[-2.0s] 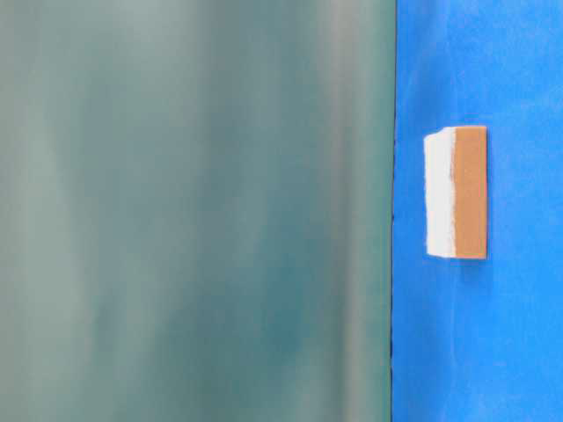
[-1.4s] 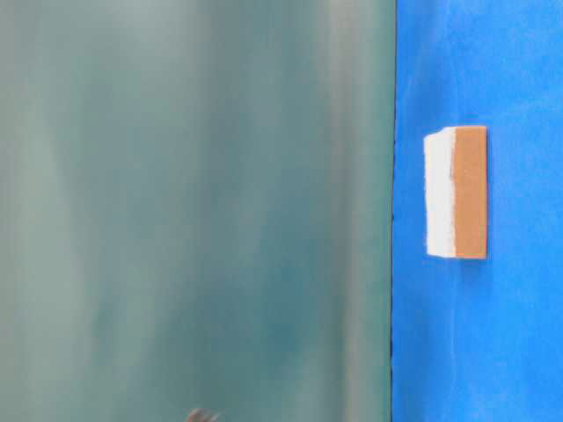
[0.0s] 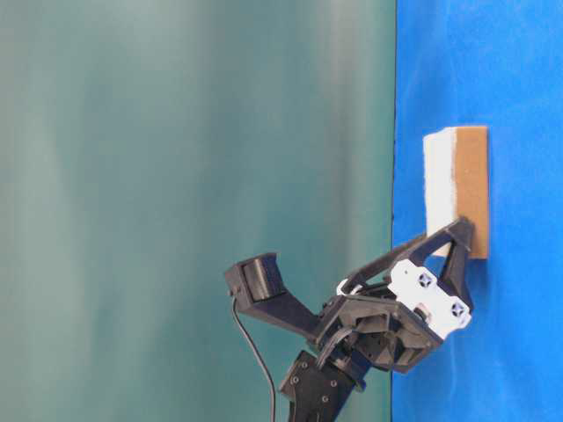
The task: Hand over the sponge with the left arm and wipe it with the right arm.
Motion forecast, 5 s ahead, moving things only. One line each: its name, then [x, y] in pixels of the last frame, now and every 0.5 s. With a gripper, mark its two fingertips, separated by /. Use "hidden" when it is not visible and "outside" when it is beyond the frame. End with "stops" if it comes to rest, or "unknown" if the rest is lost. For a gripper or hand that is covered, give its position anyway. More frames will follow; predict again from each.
orange and white sponge: [457, 193] [441, 203] [370, 203] [331, 202] [335, 204] [339, 206] [348, 209] [370, 217] [369, 216] [348, 194] [356, 166]
left gripper: [469, 222]/[442, 227] [443, 235]/[424, 238] [371, 242]/[359, 243] [334, 246]/[324, 245] [337, 249]/[328, 248] [340, 252]/[332, 251] [344, 255]/[335, 253] [348, 257]/[338, 255] [336, 249]/[328, 247] [289, 281]/[280, 275] [250, 365]/[235, 356]
right gripper: outside outside outside outside outside [273, 167]/[285, 157] [318, 186]/[325, 176] [367, 199]/[363, 187] [368, 195]/[362, 186] [349, 170]/[344, 166] [358, 143]/[352, 139]

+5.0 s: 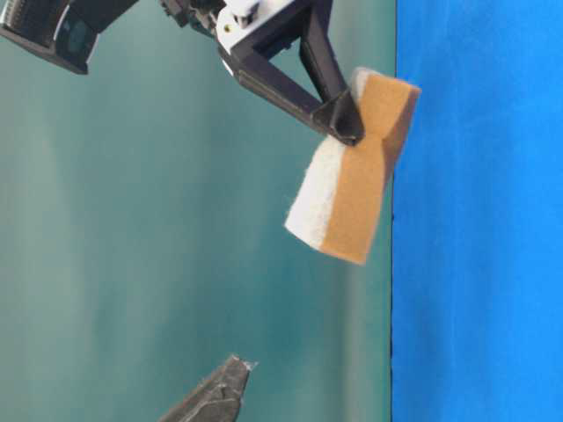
orange and white sponge: [354, 165] [534, 183] [504, 184] [483, 185] [515, 191] [555, 195] [495, 181] [477, 182] [491, 183] [509, 184] [521, 186]
right gripper: [355, 142]/[350, 139] [537, 165]/[526, 161] [503, 168]/[495, 165] [484, 171]/[476, 167] [531, 172]/[522, 168] [560, 168]/[557, 165] [493, 165]/[487, 161] [485, 168]/[477, 164] [497, 169]/[489, 165] [510, 169]/[501, 165] [523, 170]/[507, 167]

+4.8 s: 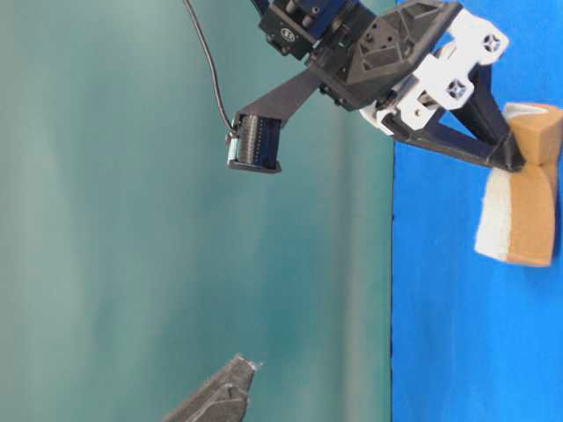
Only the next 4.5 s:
right gripper: [518, 170]/[508, 165] [531, 171]/[504, 168] [542, 173]/[498, 171] [421, 161]/[390, 159] [347, 155]/[324, 157] outside outside outside outside outside

